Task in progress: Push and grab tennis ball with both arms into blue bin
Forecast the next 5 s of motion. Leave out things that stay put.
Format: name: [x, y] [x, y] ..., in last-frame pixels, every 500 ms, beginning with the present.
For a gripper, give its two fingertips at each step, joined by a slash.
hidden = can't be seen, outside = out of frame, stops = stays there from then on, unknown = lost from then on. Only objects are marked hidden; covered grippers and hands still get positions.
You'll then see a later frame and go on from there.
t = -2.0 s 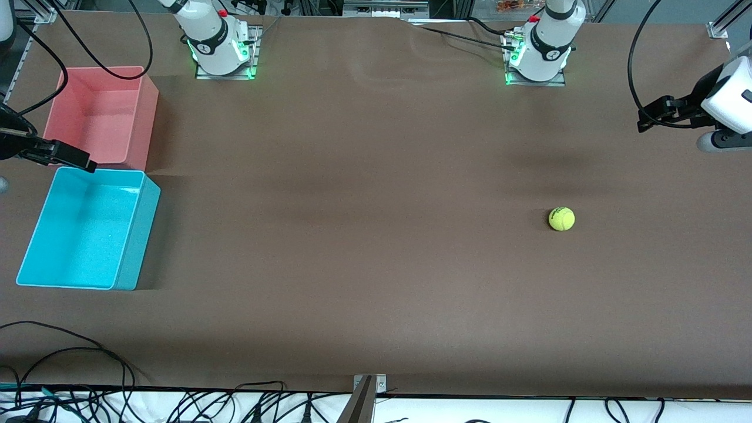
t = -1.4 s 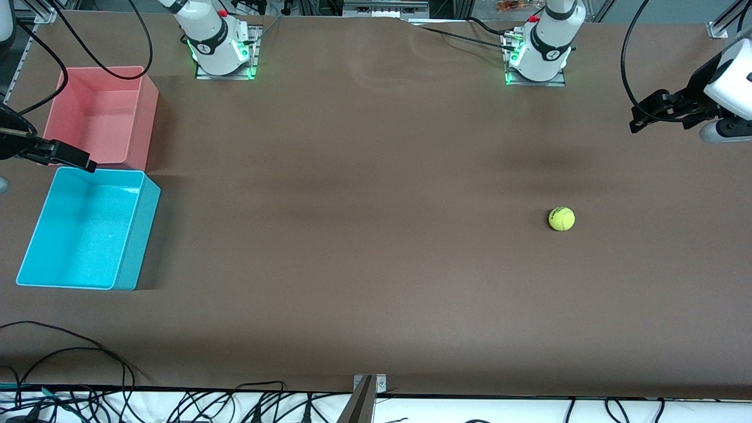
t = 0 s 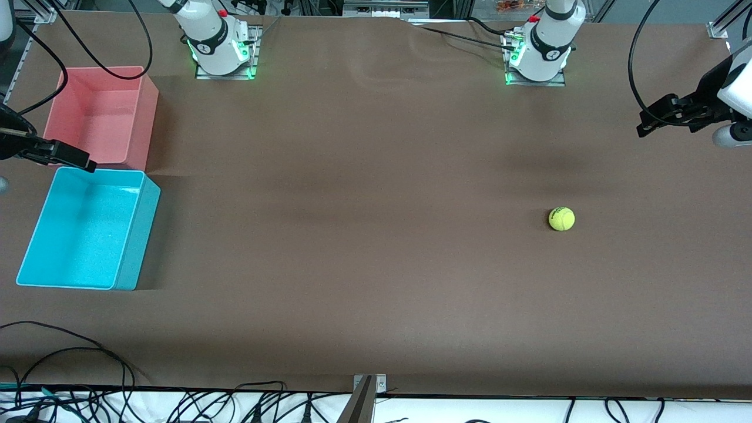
robot's left gripper: [641, 131]/[688, 127] [643, 132]/[690, 128] [642, 132]/[689, 128] [642, 133]/[689, 128] [641, 133]/[688, 129] [641, 133]/[688, 129] [641, 139]/[688, 135] [628, 156]/[671, 151] [608, 170]/[647, 165] [588, 180]/[624, 176] [584, 178]/[606, 181]

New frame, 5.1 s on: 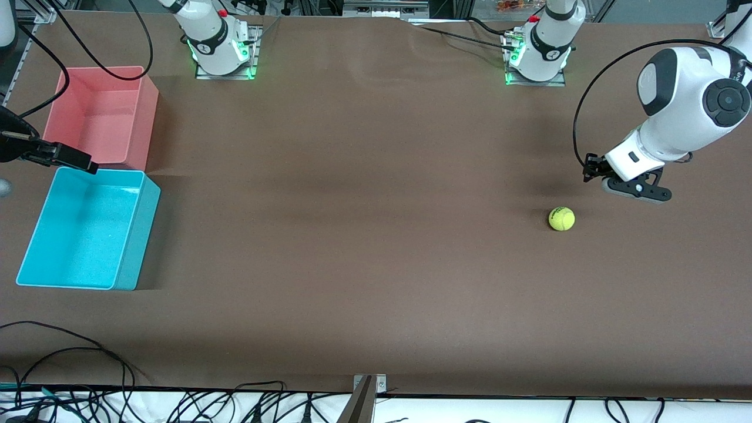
yellow tennis ball: [562, 219] [562, 219] [562, 219] [562, 219] [562, 219] [562, 219] [562, 219] [551, 218] [483, 221] [419, 217] [364, 211]
robot's left gripper: [585, 178]/[603, 181] [594, 184]/[594, 184] [597, 199]/[597, 200] [595, 210]/[595, 210] [602, 217]/[602, 217] [597, 225]/[597, 225] [583, 226]/[584, 226] [565, 224]/[565, 225] [525, 235]/[525, 235] [564, 232]/[572, 246] [589, 210]/[613, 239]

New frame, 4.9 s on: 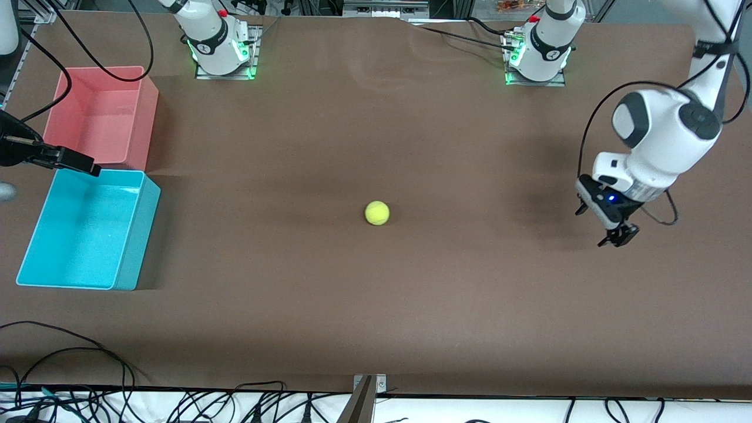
yellow tennis ball: [377, 213] [330, 204] [292, 194] [272, 188] [262, 182] [256, 179] stops
robot's left gripper: [581, 216]/[601, 243] [612, 197]/[643, 226] [638, 175]/[674, 205] [651, 155]/[696, 179] [652, 132]/[698, 147] [643, 106]/[695, 112] [632, 115]/[680, 113] [630, 121]/[677, 117] stops
robot's right gripper: [56, 164]/[97, 171] [67, 171]/[109, 173] [87, 174]/[130, 167] [89, 181]/[129, 164] [120, 173]/[156, 158] [146, 174]/[180, 171] [181, 178]/[214, 182] [214, 175]/[245, 183] [230, 167]/[259, 176] [237, 167]/[265, 176] [245, 176]/[272, 184]

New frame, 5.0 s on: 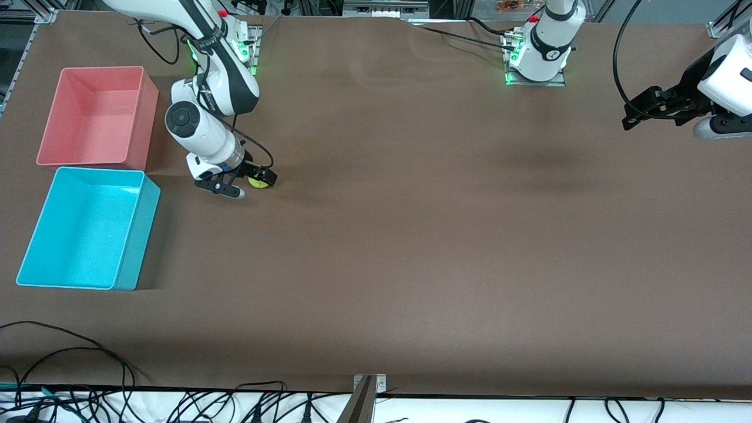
yellow tennis ball: [260, 176] [259, 176] [247, 177] [235, 178] [201, 179] [148, 182] [139, 193] [131, 204] [123, 214] stops
robot's right gripper: [245, 176]/[272, 183] [248, 177]/[273, 184] [253, 178]/[270, 182] [243, 181]/[261, 184] [185, 181]/[206, 182] [128, 187]/[150, 186] [88, 201]/[109, 198] [87, 207]/[115, 203] [75, 212]/[108, 208] [66, 215]/[100, 210] [54, 217]/[92, 210]

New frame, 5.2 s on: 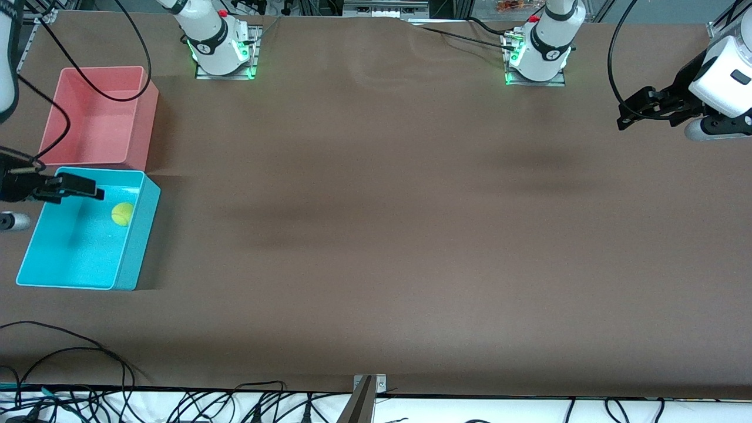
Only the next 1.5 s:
robot's right gripper: [63, 199]/[102, 195] [95, 175]/[136, 174] [95, 168]/[137, 170] [63, 159]/[105, 165]

